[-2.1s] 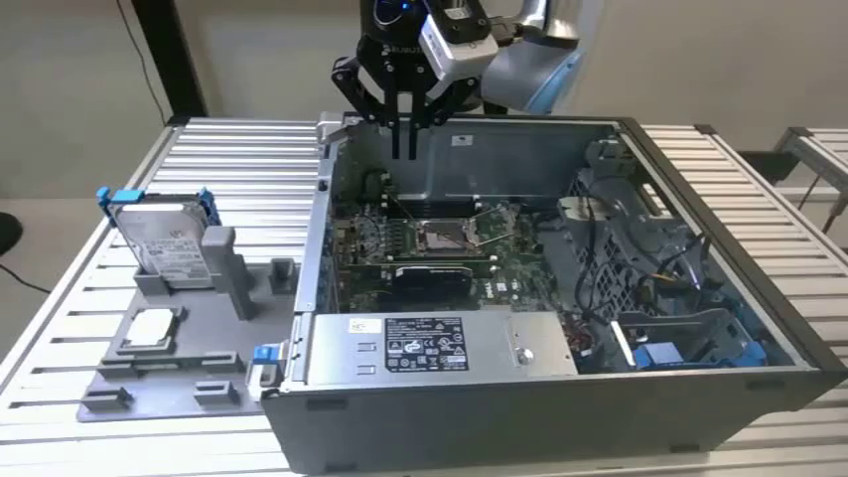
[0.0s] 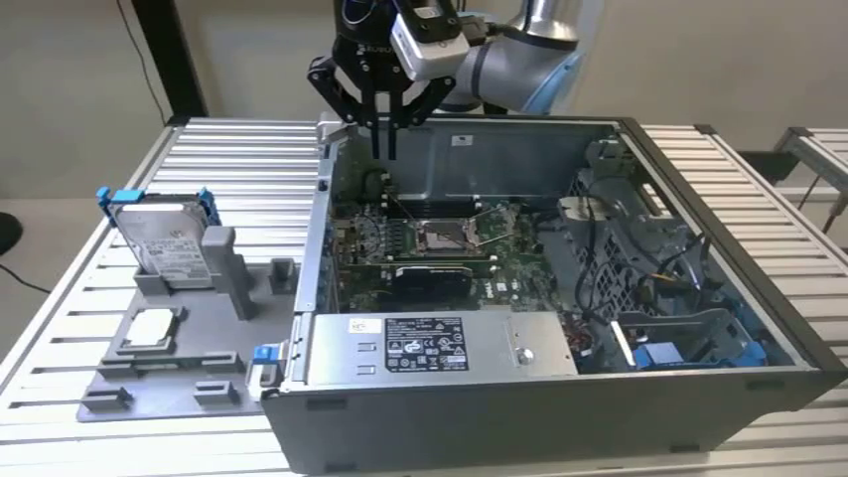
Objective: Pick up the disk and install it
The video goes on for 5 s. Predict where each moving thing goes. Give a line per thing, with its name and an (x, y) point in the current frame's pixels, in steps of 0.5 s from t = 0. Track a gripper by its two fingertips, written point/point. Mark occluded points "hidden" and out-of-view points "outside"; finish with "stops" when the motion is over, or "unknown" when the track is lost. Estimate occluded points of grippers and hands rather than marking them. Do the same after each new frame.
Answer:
gripper: (430, 142)/(345, 140) (423, 142)/(338, 140) (416, 142)/(332, 140) (410, 142)/(326, 140) (405, 142)/(320, 140) (399, 142)/(314, 140) (395, 142)/(310, 140) (391, 142)/(306, 140) (388, 142)/(302, 140) (385, 142)/(299, 140) (379, 142)/(293, 140)

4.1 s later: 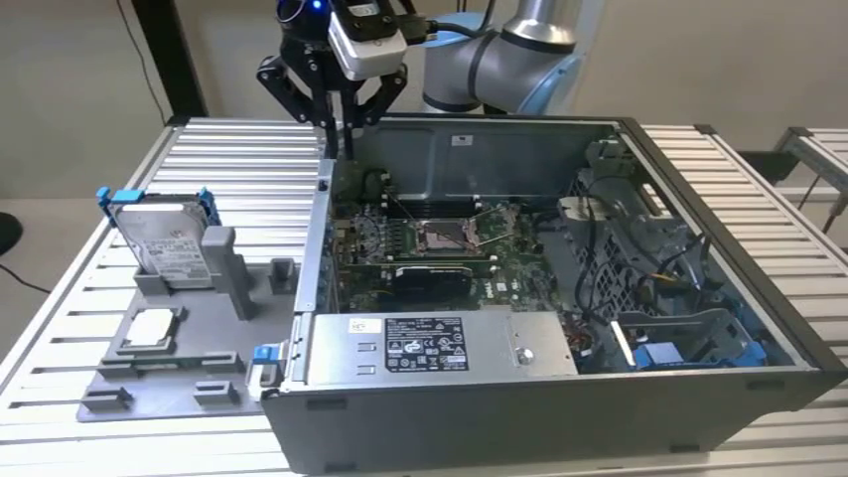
gripper: (387, 142)/(302, 140) (384, 142)/(298, 140) (377, 142)/(291, 140) (370, 142)/(284, 140) (363, 142)/(277, 140) (356, 142)/(270, 140) (353, 142)/(266, 140) (349, 142)/(262, 140) (343, 142)/(257, 140) (331, 142)/(244, 140) (313, 142)/(226, 140)

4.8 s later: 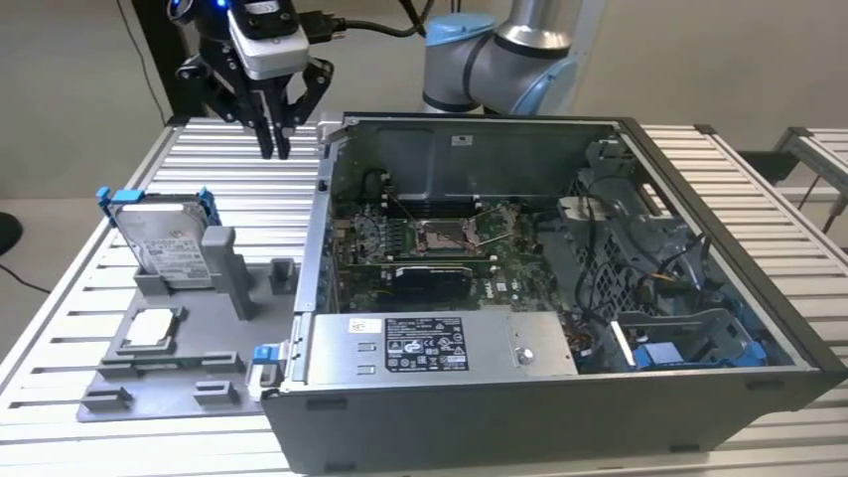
gripper: (320, 142)/(233, 140) (303, 141)/(216, 140) (296, 142)/(209, 140) (286, 143)/(198, 140) (235, 153)/(235, 153) (215, 153)/(215, 153) (196, 153)/(196, 153) (188, 153)/(188, 153) (181, 153)/(181, 153) (170, 153)/(170, 153) (158, 153)/(158, 153)

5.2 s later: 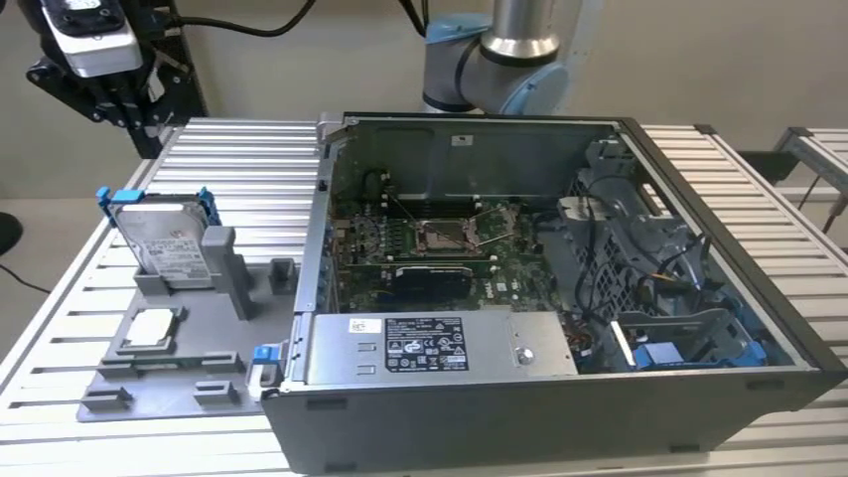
gripper: (153, 153)/(153, 153) (142, 152)/(142, 152) (129, 152)/(129, 152) (115, 152)/(115, 152) (108, 153)/(108, 153) stops

